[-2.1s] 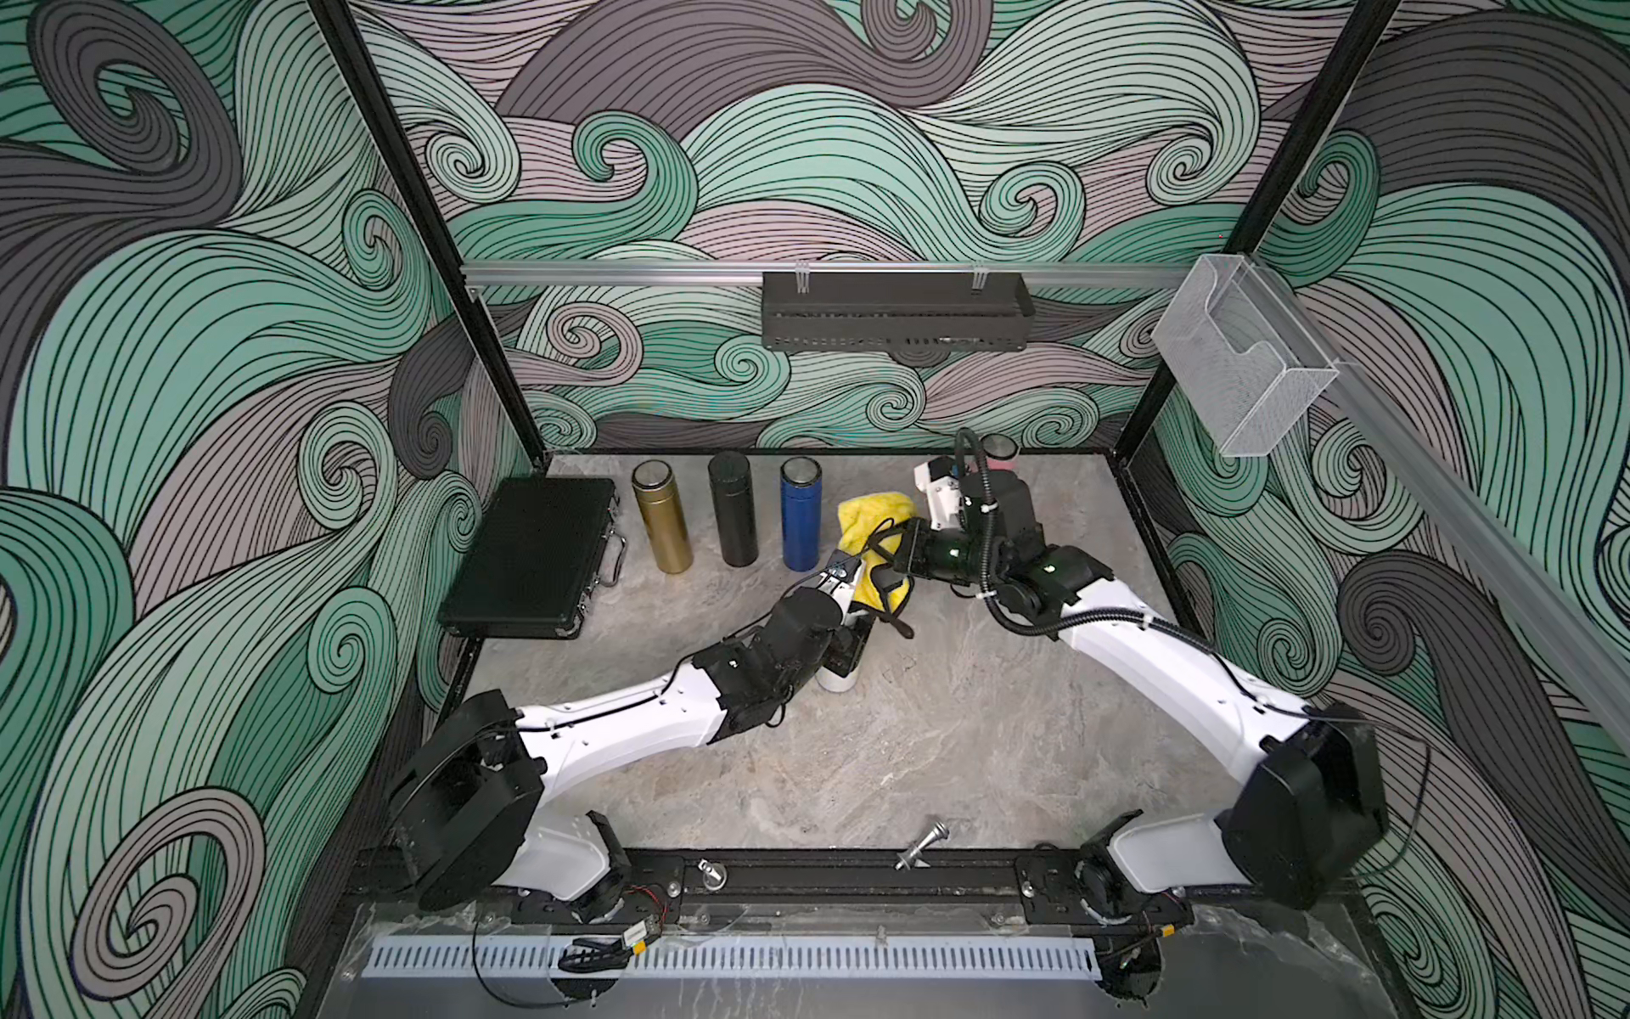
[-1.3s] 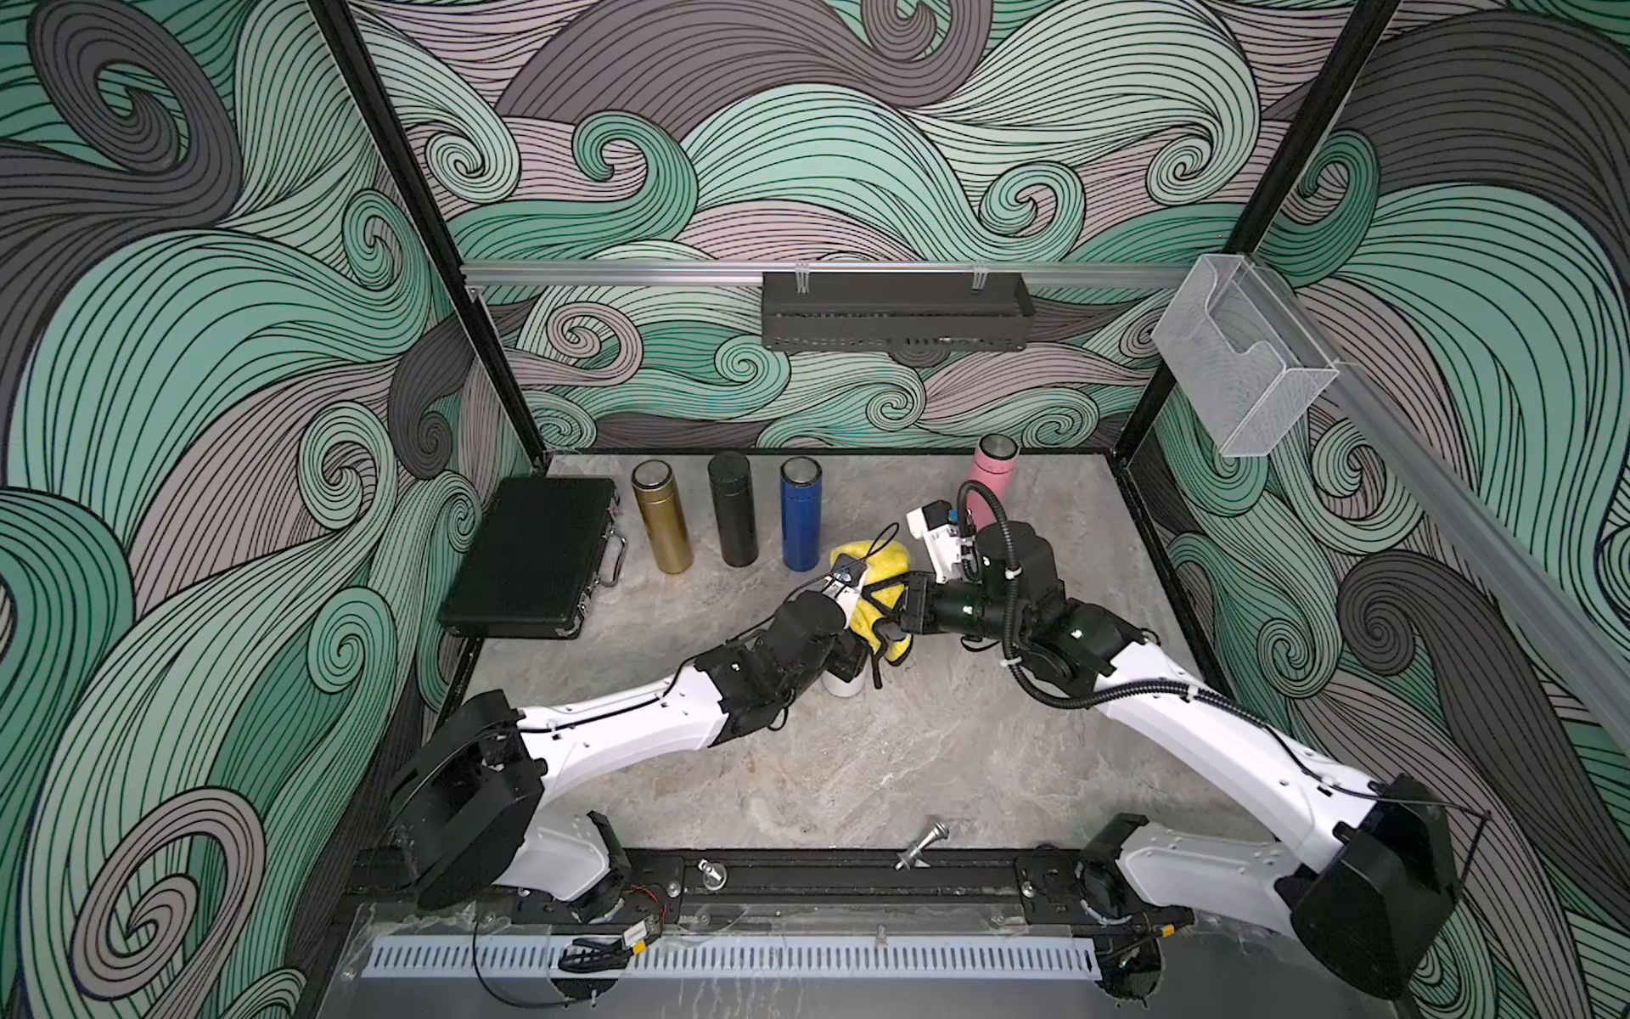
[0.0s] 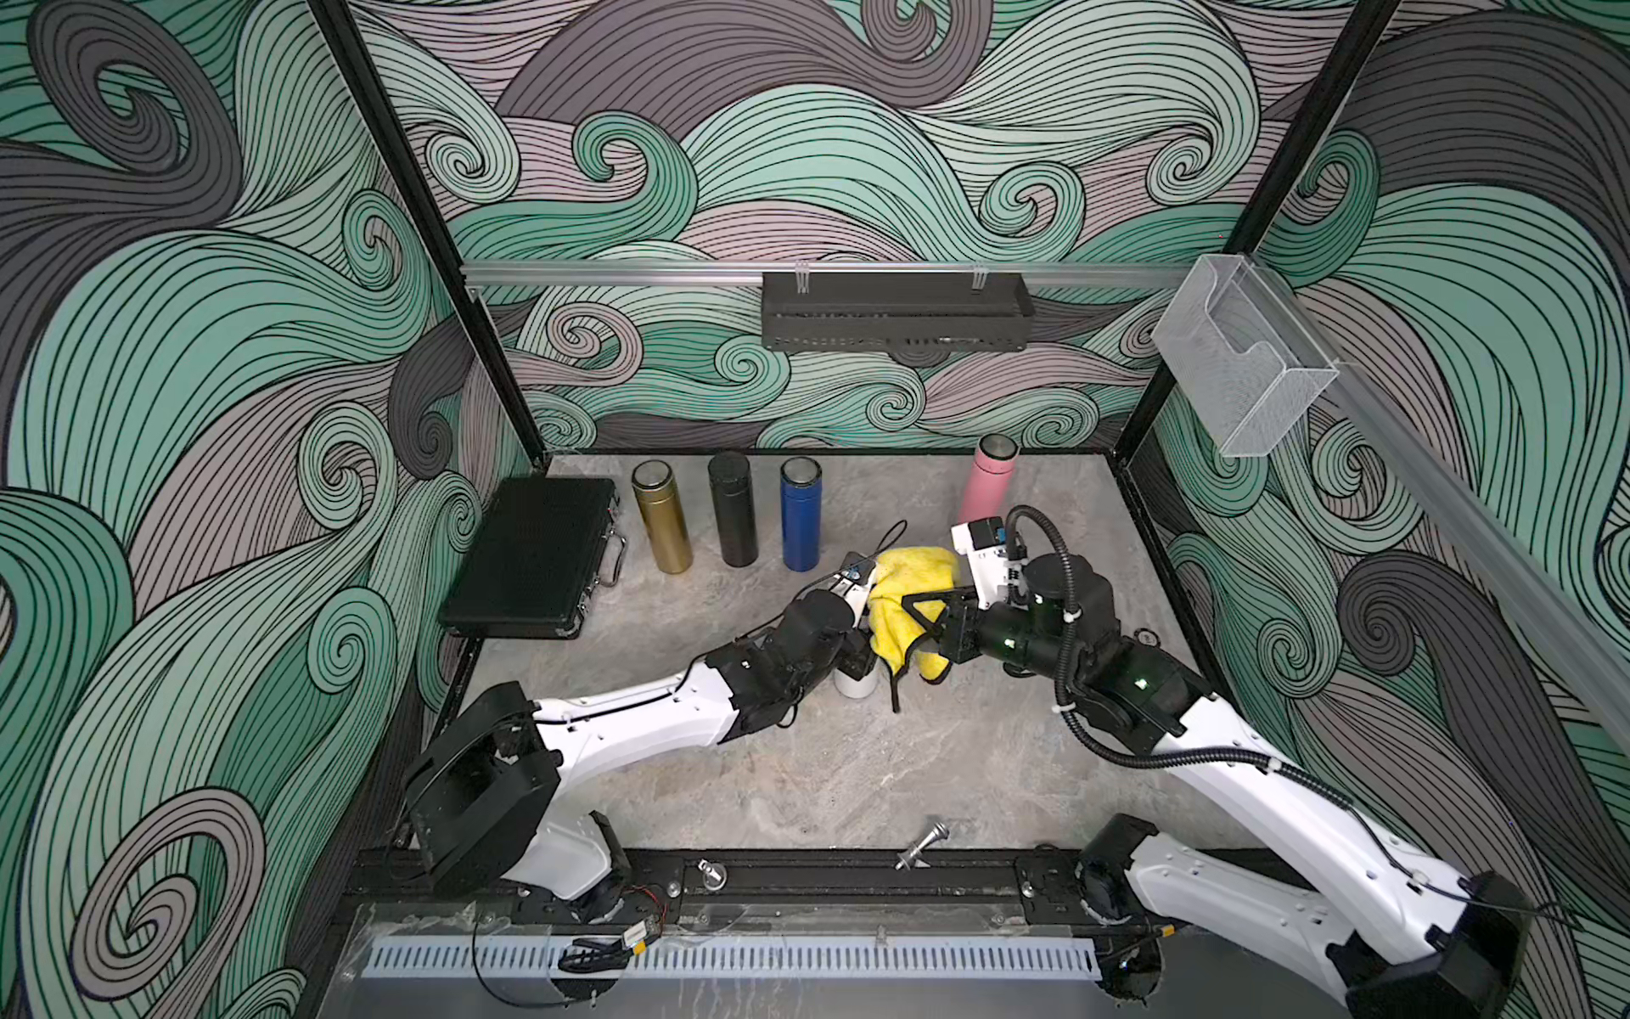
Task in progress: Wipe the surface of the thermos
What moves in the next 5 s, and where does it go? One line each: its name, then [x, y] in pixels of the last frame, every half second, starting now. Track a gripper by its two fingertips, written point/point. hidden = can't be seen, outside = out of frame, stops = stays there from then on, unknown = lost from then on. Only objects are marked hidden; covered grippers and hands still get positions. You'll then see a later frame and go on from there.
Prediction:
white thermos: [856, 645] [848, 641] [848, 578] stops
yellow cloth: [912, 611] [955, 648] [927, 684] [898, 688] [887, 683] [907, 666] [914, 660] [904, 675] [926, 668] [923, 675] [882, 672]
left gripper: [876, 647]/[835, 619] [873, 621]/[830, 604] [859, 544]/[818, 545] stops
right gripper: [904, 601]/[912, 632] [949, 635]/[952, 675] [921, 667]/[925, 705] [891, 667]/[899, 704] [881, 660]/[890, 698] [901, 646]/[907, 687] [906, 641]/[912, 685] [897, 653]/[903, 697] [918, 650]/[922, 696] [915, 659]/[922, 705] [872, 657]/[884, 702]

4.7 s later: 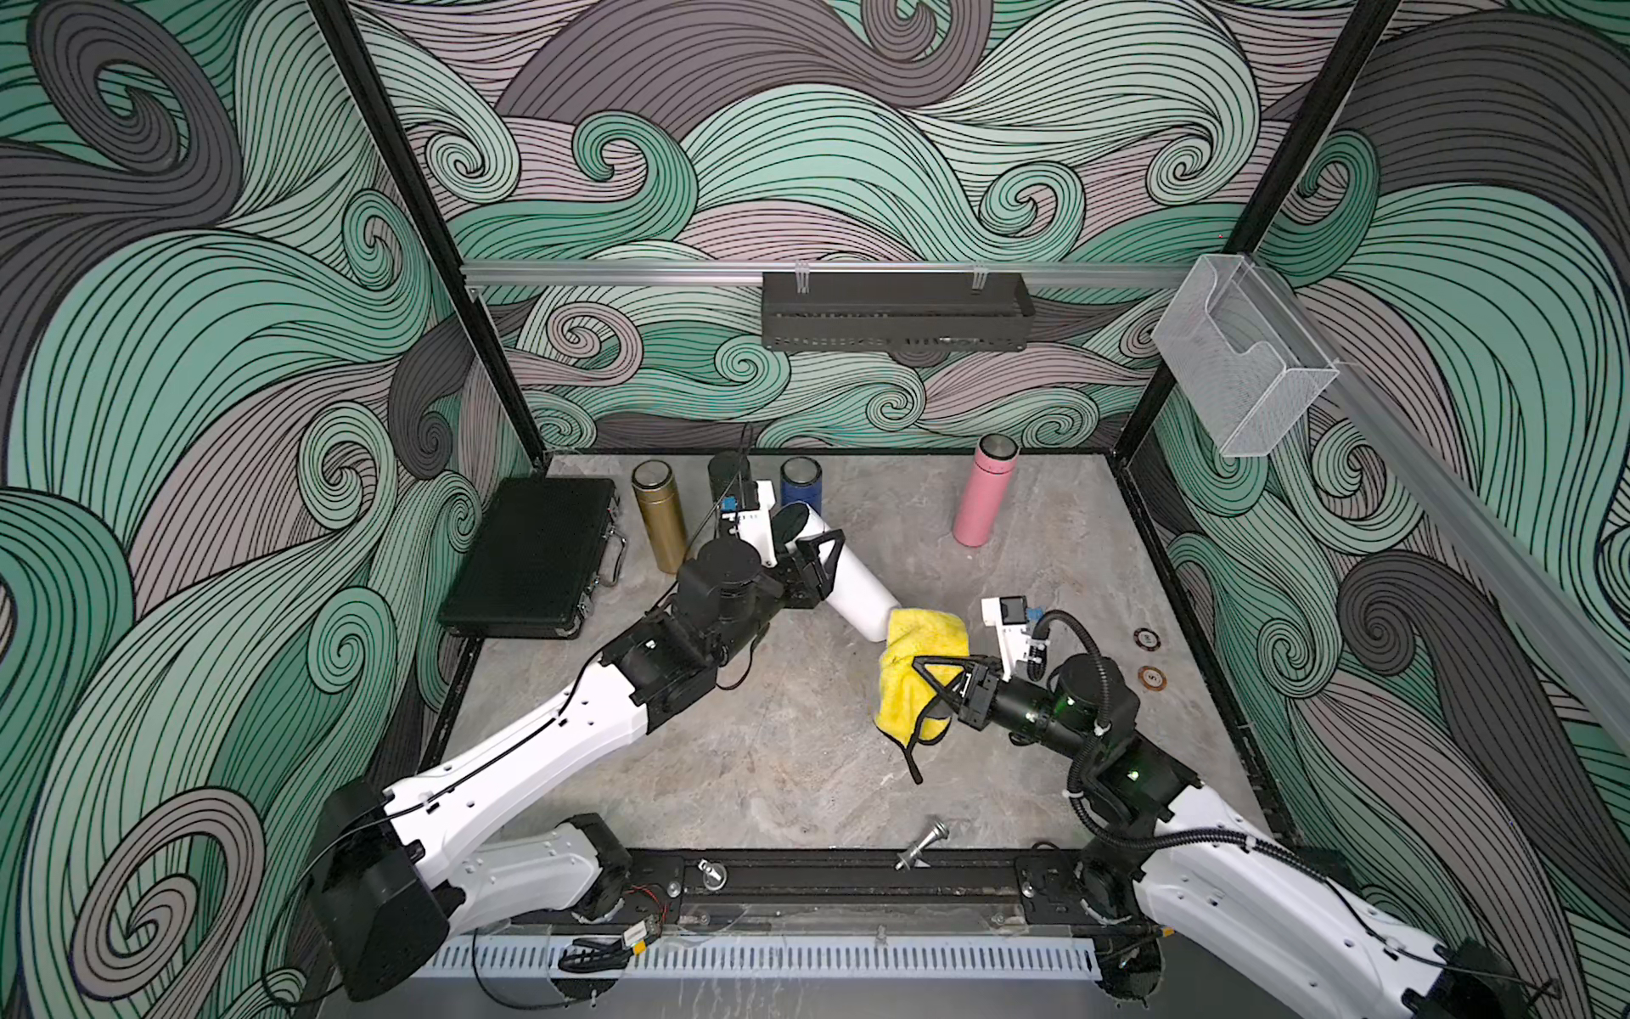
white thermos: [843, 576] [848, 584] [846, 586] [841, 612] [845, 626] [846, 624] [846, 624] [846, 624] [851, 614] [880, 563] [885, 528]
yellow cloth: [922, 678] [887, 667] [978, 655] [980, 662] [976, 686] stops
left gripper: [840, 535]/[802, 543] [853, 548]/[813, 550] [853, 548]/[815, 548] [868, 581]/[822, 572] [887, 600]/[830, 585] [888, 576]/[833, 567] [838, 567]/[789, 565] [762, 574]/[711, 576] [745, 572]/[694, 575] stops
right gripper: [914, 662]/[922, 708] [877, 652]/[886, 697] [973, 639]/[963, 680] [985, 630]/[972, 680] [971, 636]/[963, 678] [954, 606]/[960, 648] [911, 583]/[918, 627] [854, 573]/[847, 622] [843, 566]/[839, 616] [871, 519]/[868, 563] [874, 488]/[871, 529]

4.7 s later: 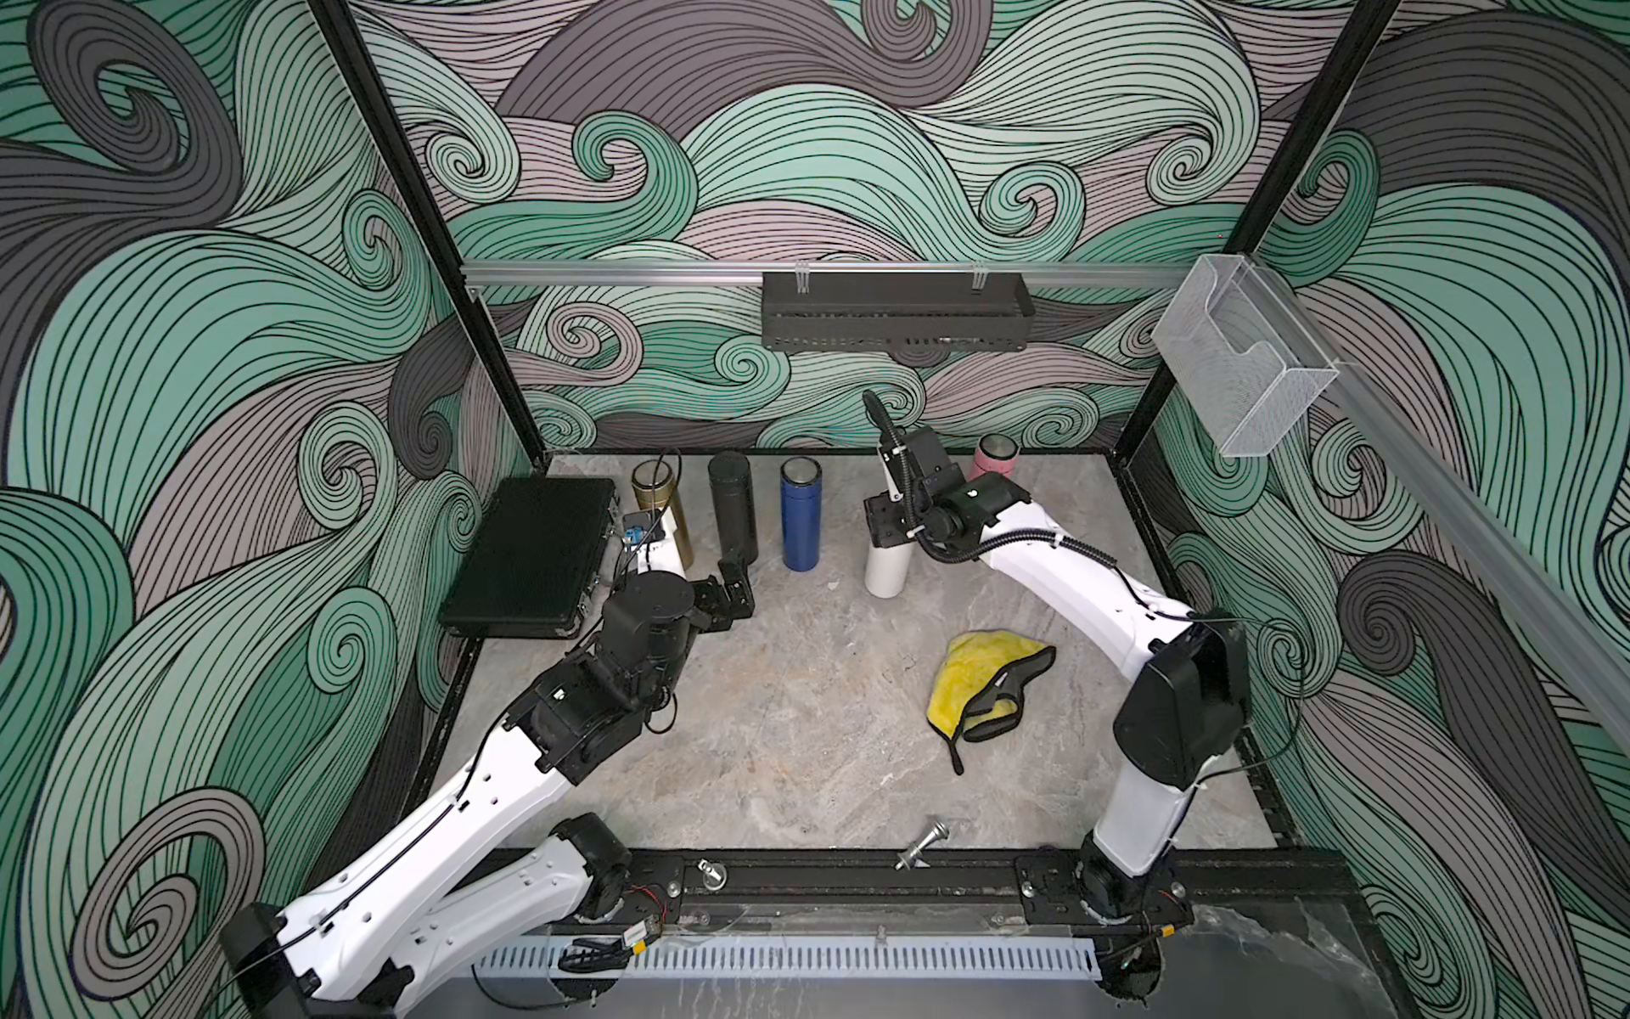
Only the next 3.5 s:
left gripper: [736, 566]/[685, 571] [739, 566]/[685, 571] [741, 568]/[688, 571] [741, 569]/[664, 573] [741, 570]/[641, 575] [711, 583]/[606, 588] [664, 591]/[578, 598] [653, 585]/[574, 593]
right gripper: [879, 497]/[879, 540] [871, 481]/[866, 522] [874, 471]/[871, 512] [889, 474]/[889, 518] [905, 478]/[907, 525] [945, 548]/[948, 596] [972, 583]/[973, 628] [1006, 585]/[1003, 625]

